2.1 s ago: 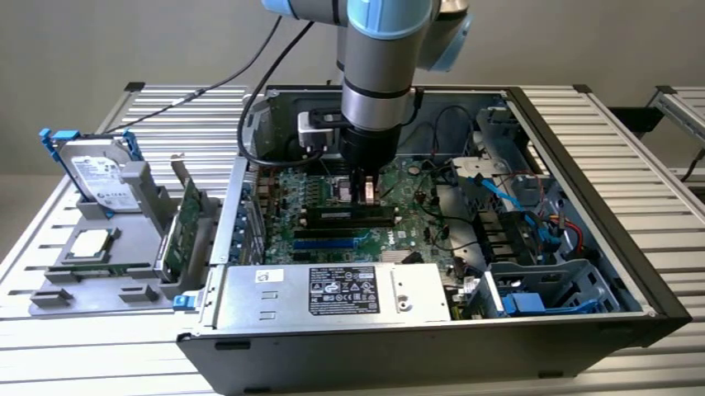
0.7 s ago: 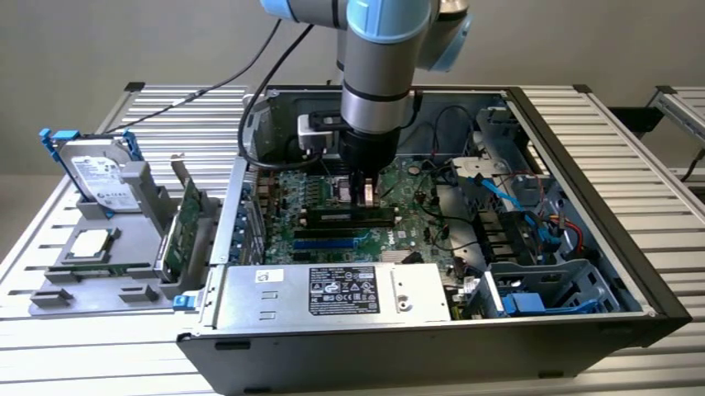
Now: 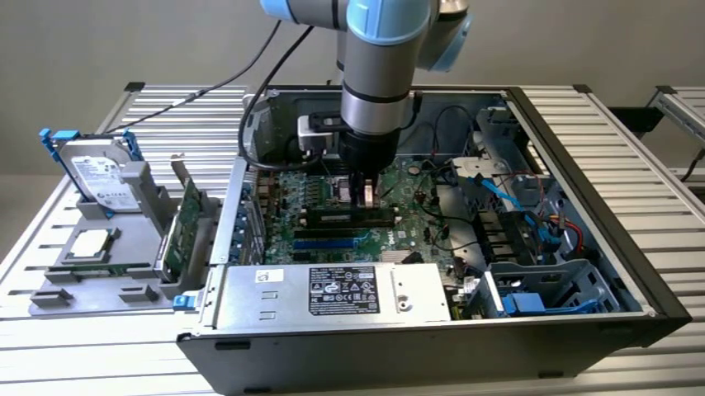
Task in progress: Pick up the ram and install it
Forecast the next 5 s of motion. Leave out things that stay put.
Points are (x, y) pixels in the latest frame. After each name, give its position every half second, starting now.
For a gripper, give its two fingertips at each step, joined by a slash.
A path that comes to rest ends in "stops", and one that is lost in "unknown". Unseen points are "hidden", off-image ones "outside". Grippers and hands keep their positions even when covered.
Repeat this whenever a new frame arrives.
gripper: (356, 216)/(356, 218) (356, 217)/(356, 219) (355, 212)/(357, 223) (354, 208)/(357, 226) (353, 206)/(356, 223) (353, 202)/(356, 219) (353, 197)/(356, 215) (353, 199)/(355, 208) stops

